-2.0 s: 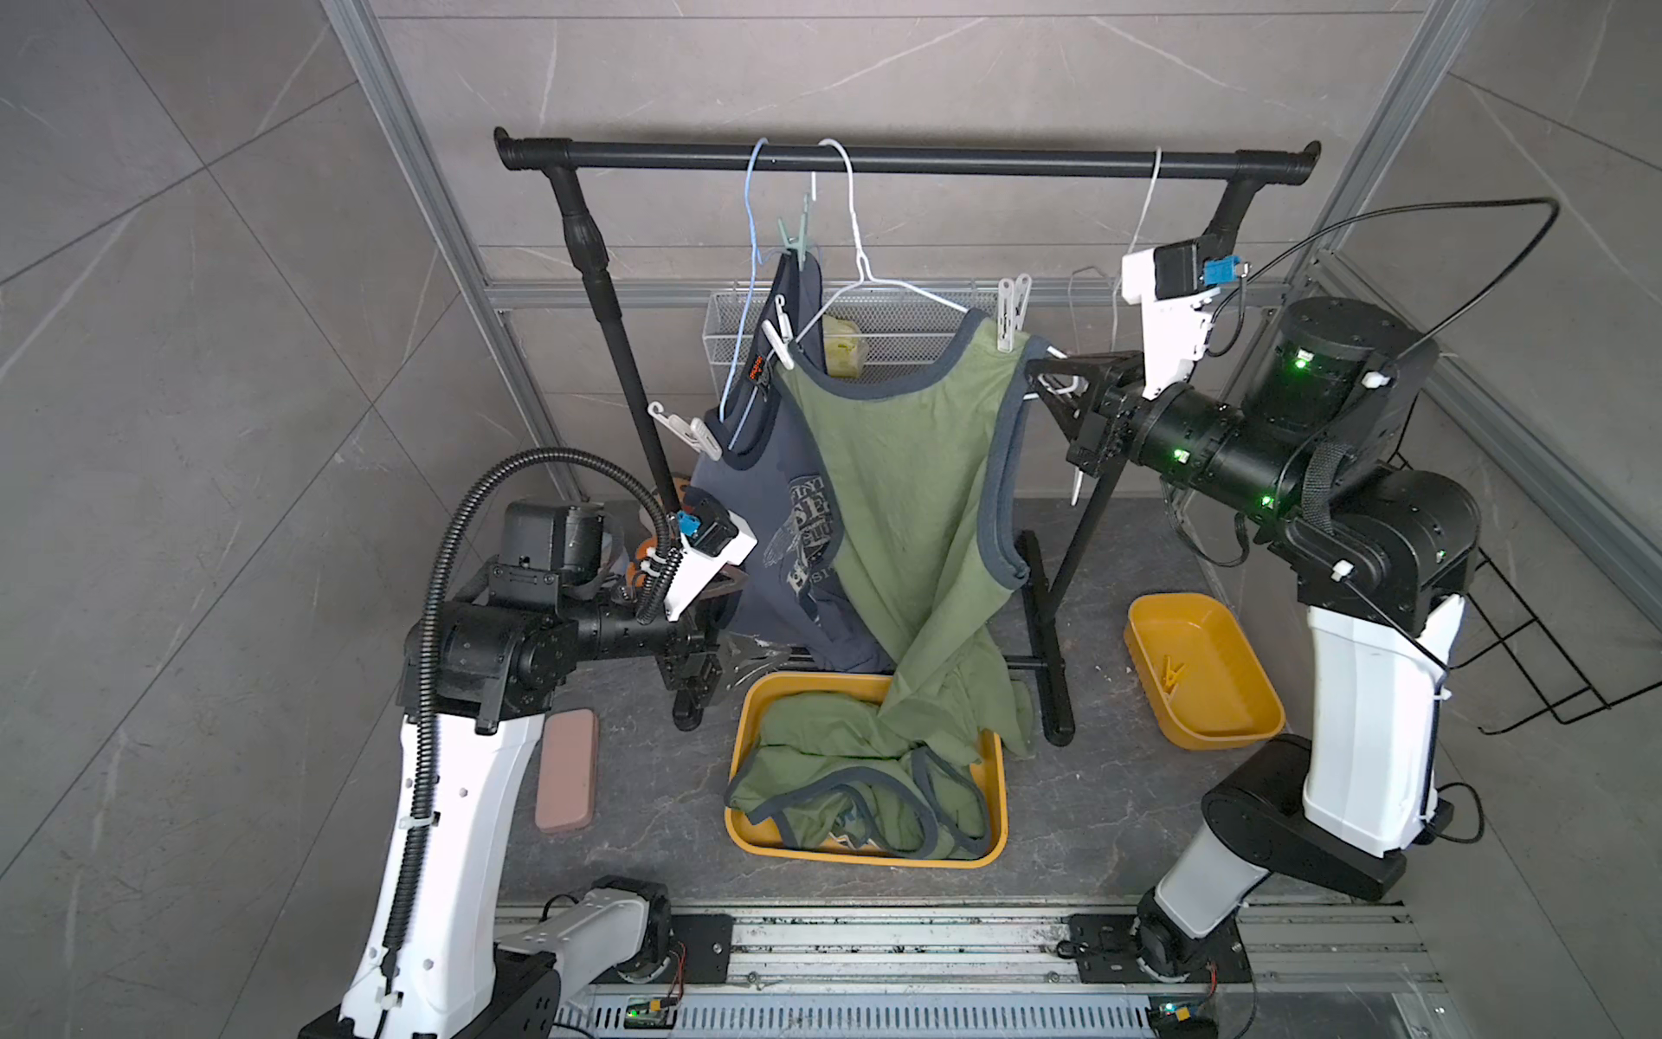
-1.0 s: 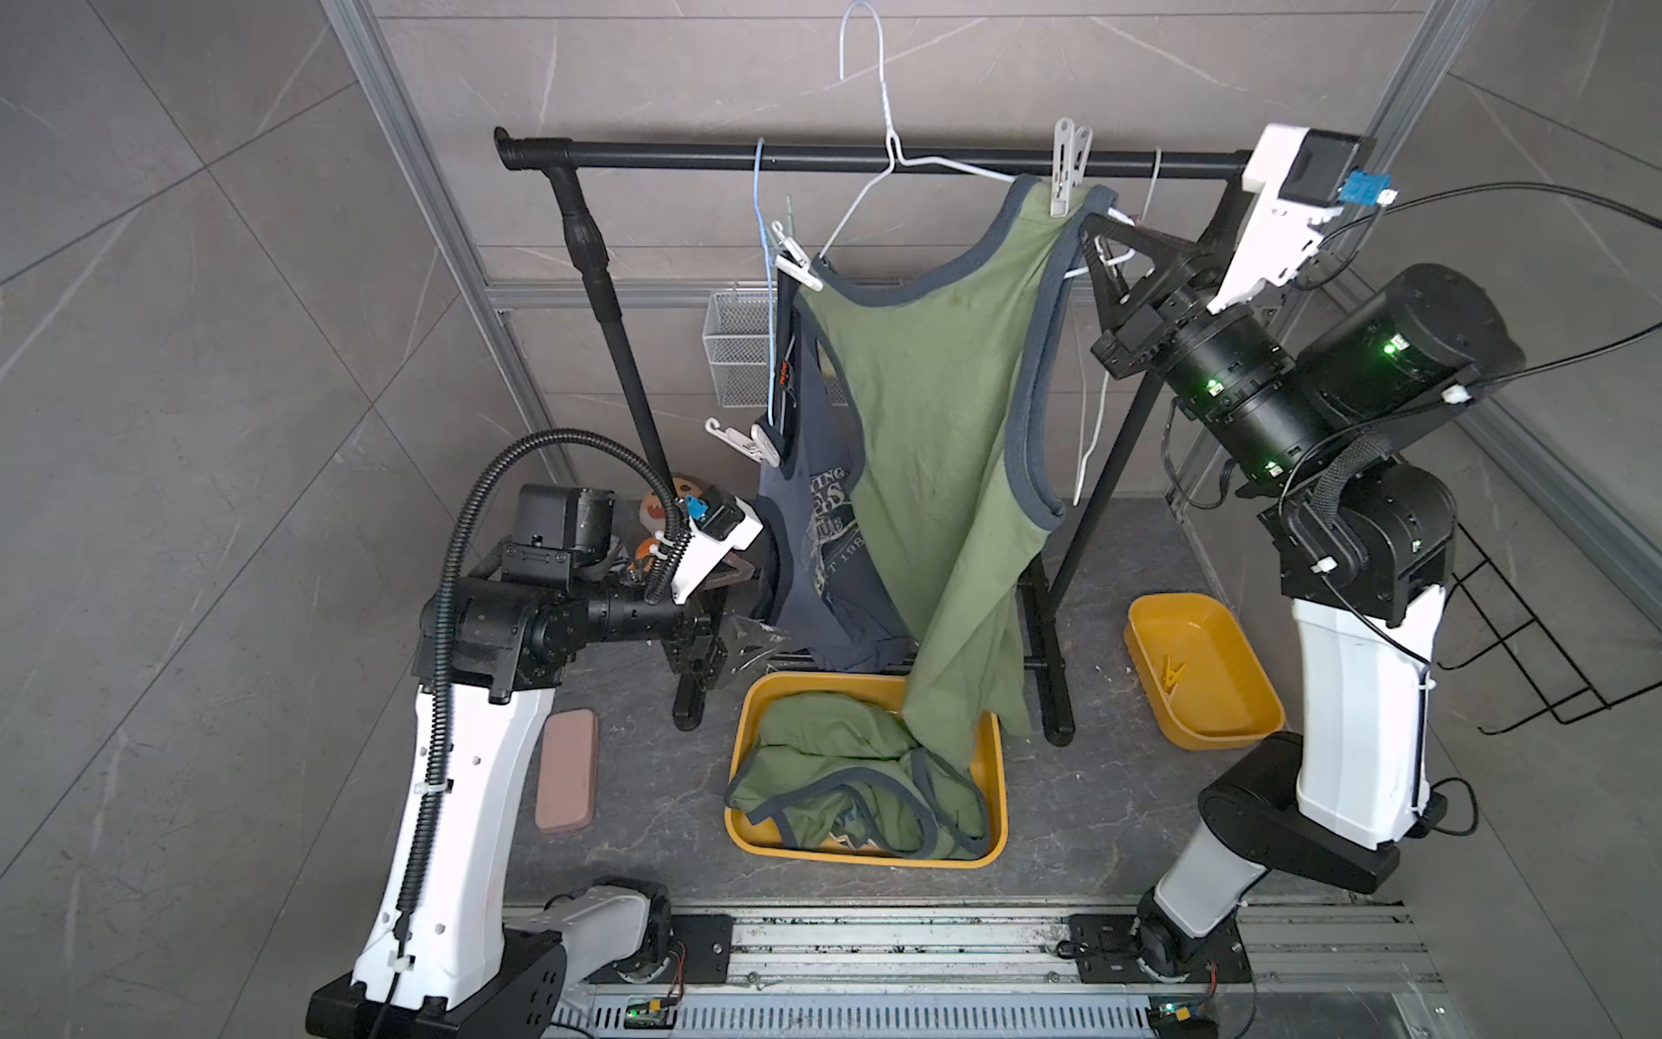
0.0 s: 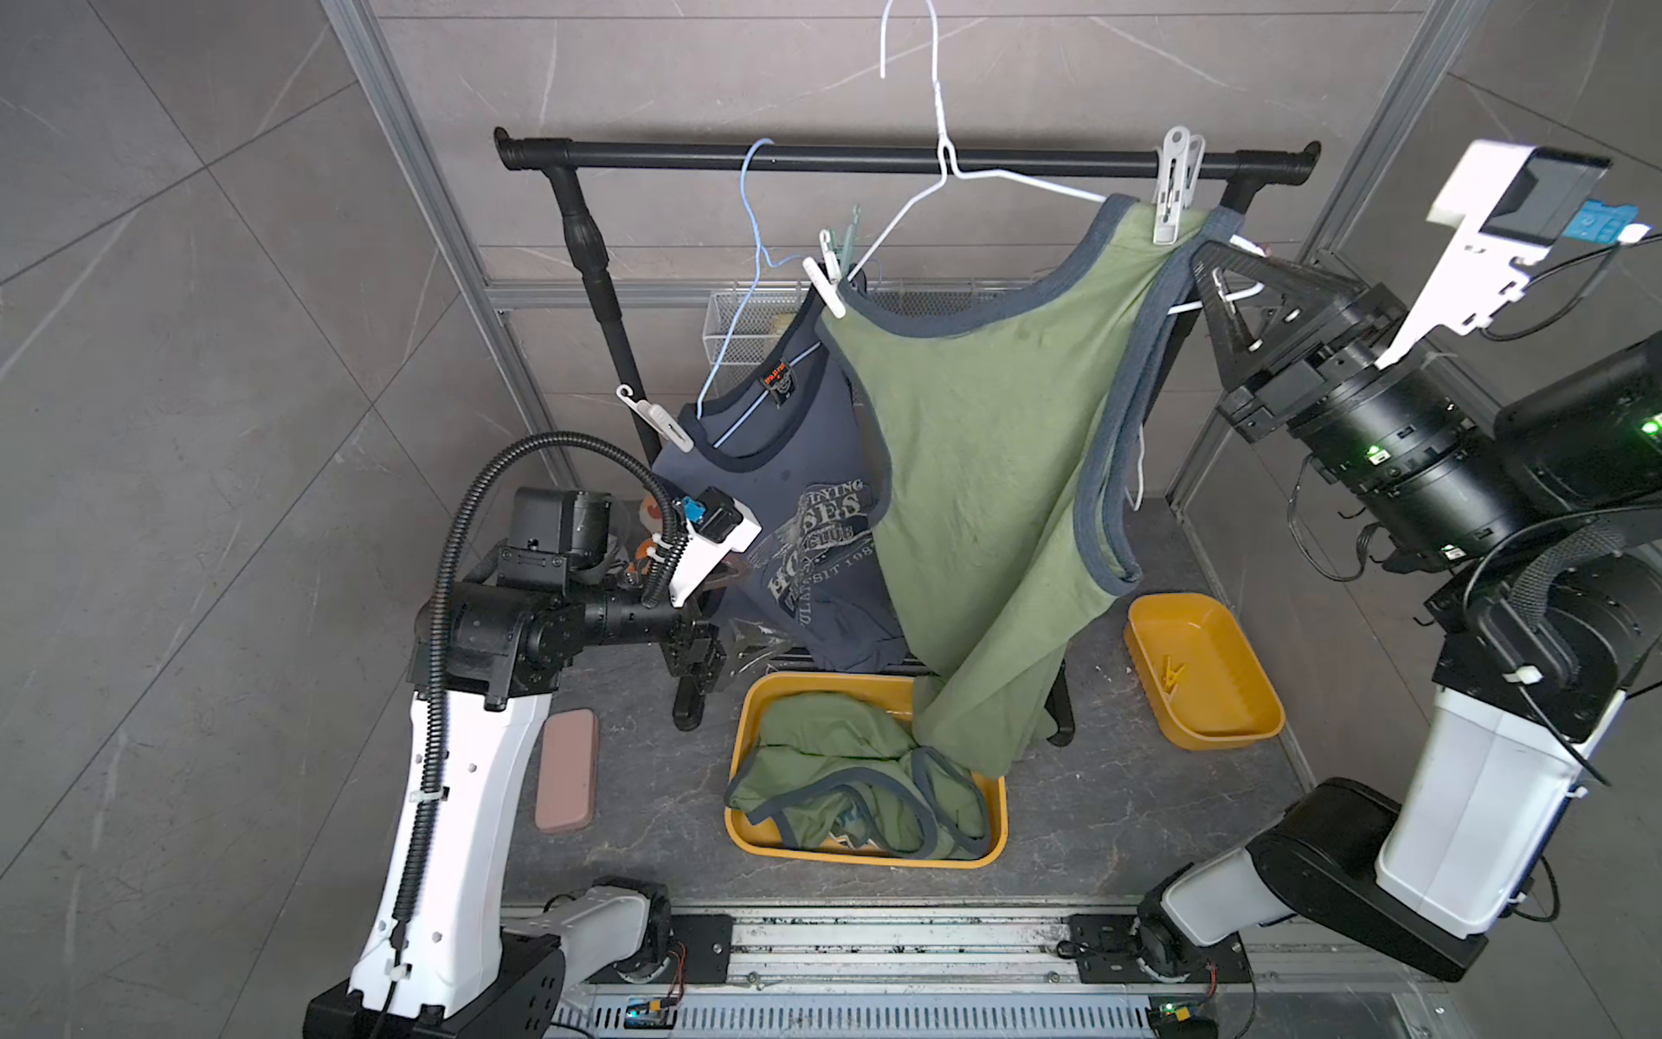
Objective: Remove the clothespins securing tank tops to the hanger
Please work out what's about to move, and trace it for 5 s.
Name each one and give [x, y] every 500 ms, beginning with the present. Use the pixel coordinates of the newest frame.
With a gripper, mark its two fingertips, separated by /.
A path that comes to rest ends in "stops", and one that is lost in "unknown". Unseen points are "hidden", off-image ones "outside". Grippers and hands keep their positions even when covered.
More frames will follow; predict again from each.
white wire hanger: [1008, 229] [1010, 201] [995, 190] [869, 309] [794, 465] [805, 530] [795, 548] [787, 561] [785, 598] [807, 616] [816, 618]
green tank top: [1008, 457] [994, 460] [973, 475] [910, 570] [854, 655] [862, 683] [857, 691] [841, 709] [837, 729] [840, 741] [841, 743]
light grey clothespin: [1174, 184] [1243, 145] [1281, 124] [1106, 229] [947, 370] [943, 439] [922, 465] [901, 491] [912, 549] [937, 588] [946, 597]
white clothespin: [826, 275] [755, 245] [680, 241] [596, 421] [590, 590] hidden [608, 665] [605, 681] [605, 678] [626, 665] [635, 659]
robot's left gripper: [752, 573]/[789, 640] [742, 627]/[769, 714] [721, 649]/[745, 759] [693, 642]/[727, 783] [644, 561]/[712, 687] [660, 524]/[725, 598] [714, 566]/[742, 610] [723, 585]/[725, 588] [733, 604]/[734, 607] [759, 618]/[760, 621] [768, 615]/[769, 618]
robot's right gripper: [1198, 251]/[1199, 251] [1277, 224]/[1277, 224] [1301, 222]/[1301, 221] [1142, 289]/[1142, 288] [979, 417]/[979, 417] [989, 469]/[989, 468] [967, 495]/[966, 494] [941, 533]/[940, 525] [969, 573]/[987, 545] [937, 586]/[945, 558] [926, 604]/[930, 585]

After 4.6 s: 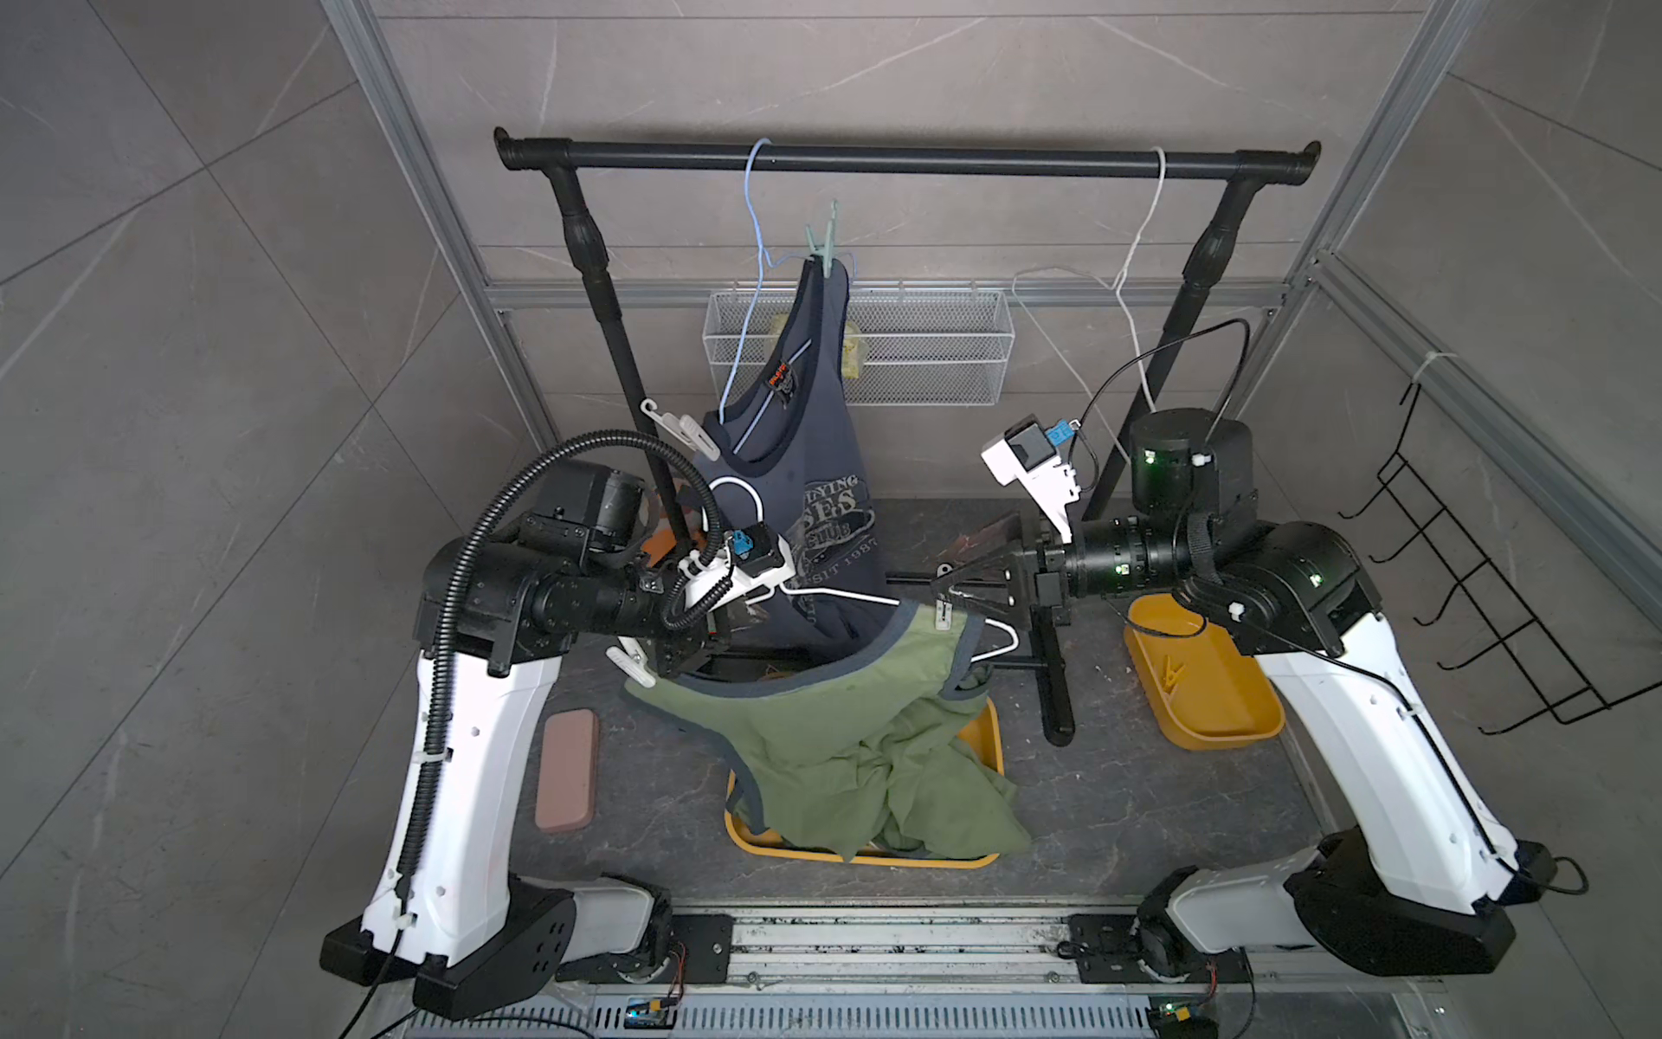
light grey clothespin: [943, 595] [947, 597] [949, 598] [963, 572] [1015, 626] hidden hidden [1172, 665] stops
white clothespin: [631, 662] [635, 658] [636, 658] [636, 664] [637, 664] [641, 663] [652, 665] [655, 665] stops
robot's left gripper: [765, 618]/[766, 622] [769, 615]/[770, 619] [770, 618]/[771, 621] [772, 626]/[772, 629] [772, 627]/[773, 631] [777, 623]/[778, 626] [785, 627]/[785, 630] [788, 630]/[788, 633] stops
robot's right gripper: [932, 589]/[939, 563] [925, 606]/[928, 592] [926, 602]/[927, 590] [932, 575]/[935, 569] [1007, 636]/[1015, 632] [1107, 634]/[1118, 636] [1171, 636]/[1181, 641] [1170, 654]/[1183, 662] [1165, 638]/[1195, 658] [1160, 627]/[1184, 645] [1122, 660]/[1136, 654]

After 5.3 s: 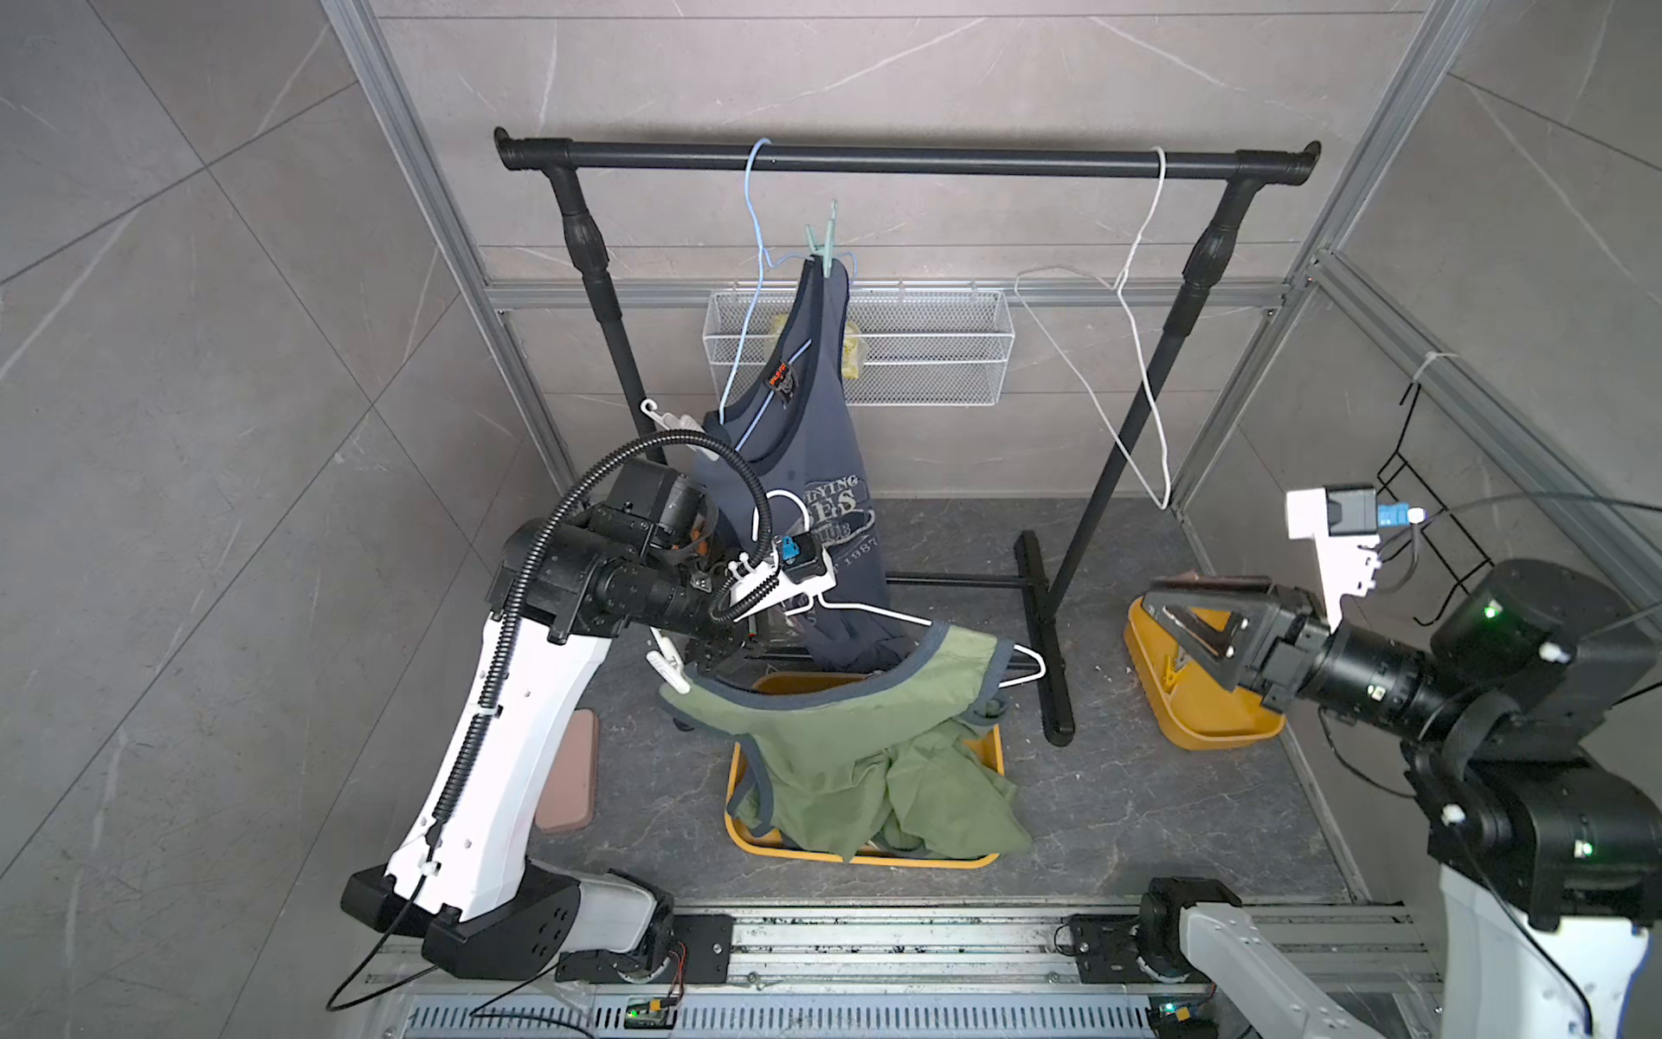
white wire hanger: [841, 636] [844, 634] [846, 642] [839, 652] [898, 651] [958, 650] [988, 654] [994, 649] [971, 633] [940, 641] [895, 672]
green tank top: [857, 748] [857, 748] [857, 754] [852, 764] [878, 759] [904, 755] [917, 756] [921, 754] [909, 748] [897, 753] [882, 768]
white clothespin: [667, 662] [670, 660] [669, 662] [662, 660] [710, 634] [757, 608] [776, 604] [770, 597] [747, 589] [736, 589] [734, 594]
robot's left gripper: [801, 634]/[802, 637] [803, 630]/[804, 633] [805, 637]/[806, 640] [800, 636]/[801, 639] [783, 566]/[793, 645] [750, 543]/[778, 627] [749, 527]/[771, 615] [769, 533]/[777, 615] [772, 553]/[774, 611] [773, 579]/[774, 583] [762, 565]/[764, 579]
robot's right gripper: [1141, 592]/[1148, 581] [942, 504]/[956, 485] [877, 634]/[896, 608] [873, 645]/[873, 643] [903, 628]/[904, 626] [997, 656]/[998, 653] [1040, 672]/[1040, 669] [1051, 670]/[1052, 667] [1013, 646]/[1014, 643] [1021, 641]/[1022, 638] [952, 671]/[953, 669]

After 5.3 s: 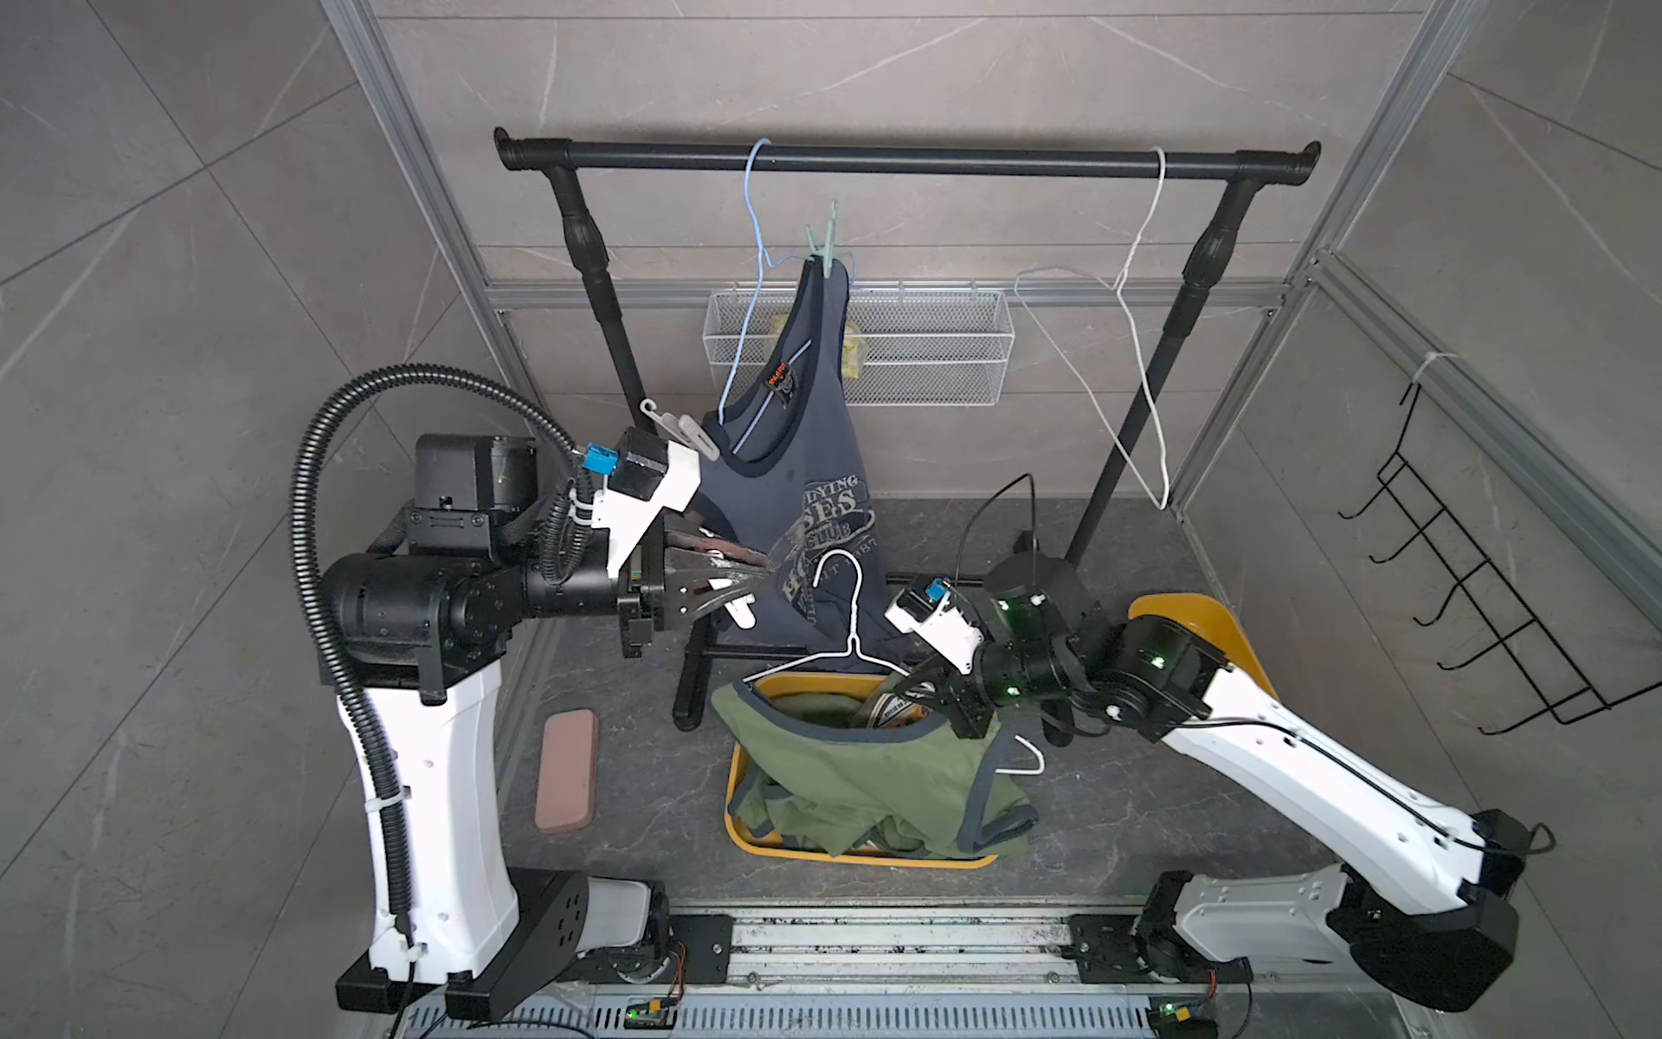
white wire hanger: [867, 691] [869, 732] [871, 753] stops
white clothespin: [732, 597] [748, 580] [761, 568] [771, 561] [771, 563] [767, 564] [840, 605] [932, 657] [987, 688] hidden hidden
robot's left gripper: [765, 564]/[766, 576] [771, 551]/[773, 562] [794, 526]/[796, 534] [801, 529]/[801, 537] [803, 537]/[803, 545] [802, 530]/[803, 547] [799, 513]/[803, 566] [778, 506]/[802, 562] [767, 573]/[791, 635] [769, 603]/[790, 666] [774, 605]/[794, 665]
robot's right gripper: [898, 690]/[899, 689] [882, 737]/[892, 725] [877, 651]/[891, 623] [785, 606]/[792, 574] [755, 596]/[761, 571] [745, 591]/[748, 578] [760, 611]/[764, 599] [891, 697]/[898, 688] [1021, 680]/[1033, 681] [1125, 631]/[1136, 638] [1165, 644]/[1175, 653]

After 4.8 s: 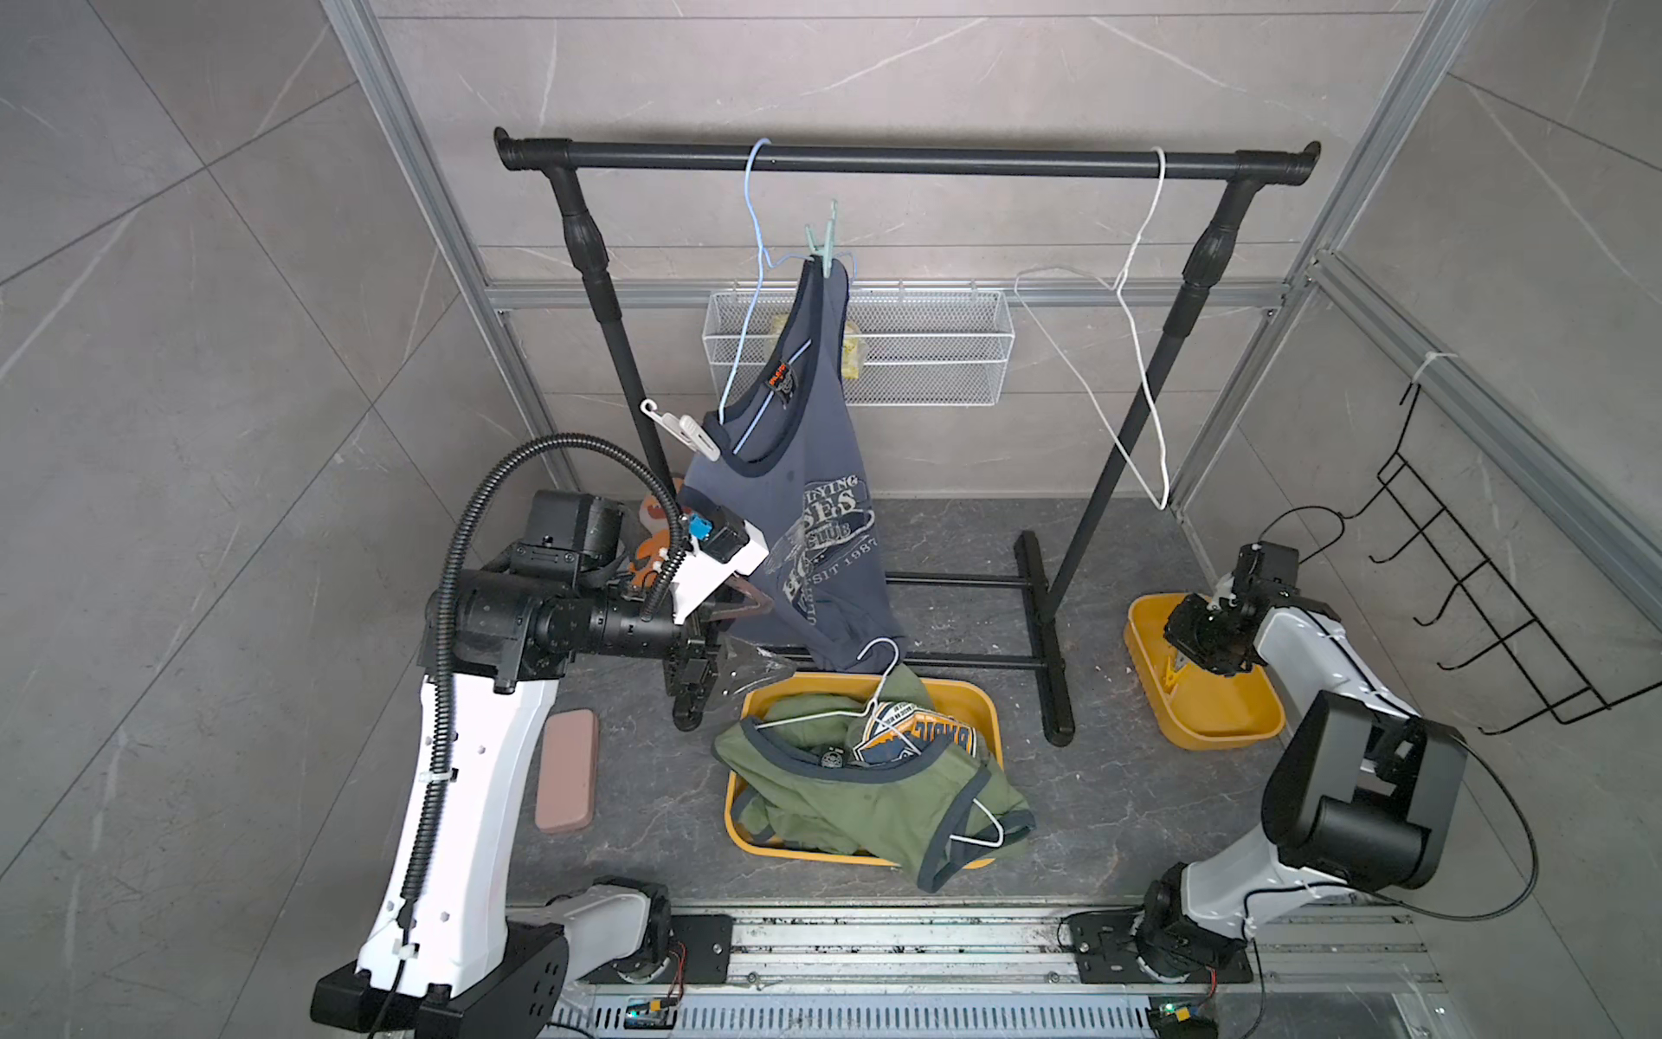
white wire hanger: [873, 753] [873, 753] [873, 753] [873, 753] [873, 753] [873, 754] [873, 755] [873, 756] [870, 750] [873, 709] [917, 662]
green tank top: [878, 792] [878, 792] [878, 792] [878, 792] [878, 792] [878, 792] [878, 792] [878, 792] [878, 790] [880, 779] [888, 753]
robot's left gripper: [772, 606]/[792, 668] [776, 606]/[795, 667] [782, 616]/[799, 675] [781, 609]/[799, 672] [768, 621]/[787, 690] [761, 627]/[781, 699] [760, 629]/[780, 702] [761, 630]/[781, 702] [765, 625]/[784, 696] [752, 598]/[785, 658] [716, 572]/[753, 600]
robot's right gripper: [1167, 635]/[1178, 643] [1152, 650]/[1161, 659] [1146, 649]/[1157, 659] [1155, 633]/[1170, 645] [992, 708]/[1002, 706] [866, 760]/[879, 749] [874, 725]/[889, 715] [888, 738]/[902, 728] [892, 741]/[896, 739] [900, 686]/[901, 685] [944, 652]/[945, 651]

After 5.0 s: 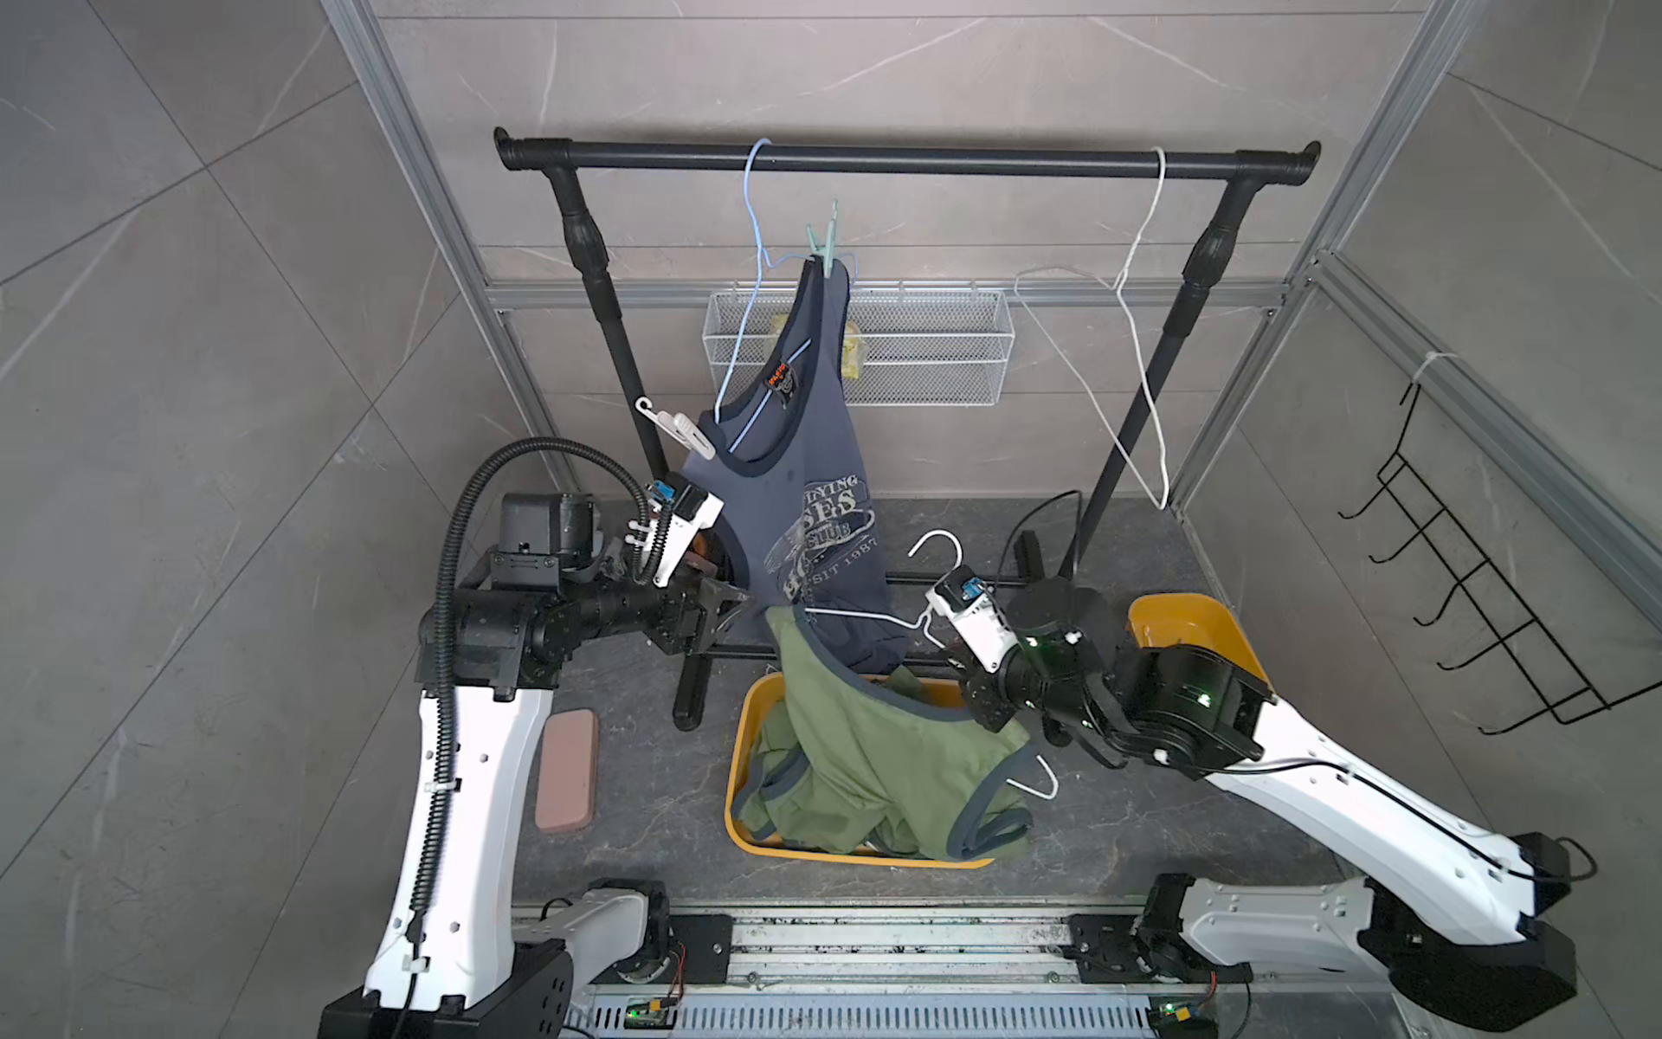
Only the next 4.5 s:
white wire hanger: [917, 662] [974, 660] [947, 650] [948, 649] [964, 649] [979, 623] [860, 590] [839, 582] [948, 542] [1013, 457]
robot's left gripper: [716, 572]/[753, 600] [737, 610]/[770, 647] [757, 604]/[780, 637] [767, 612]/[768, 614] [734, 580]/[736, 581] [732, 594]/[733, 595] [738, 635]/[739, 636] [732, 652]/[758, 682] [732, 608]/[761, 646] [746, 579]/[771, 618]
robot's right gripper: [944, 652]/[945, 651] [1008, 654]/[1009, 653] [988, 645]/[989, 644] [984, 645]/[984, 644] [1004, 674]/[1005, 673] [1018, 635]/[1018, 634] [893, 599]/[894, 598] [872, 593]/[872, 592] [1001, 562]/[1002, 561] [1038, 441]/[1039, 441]

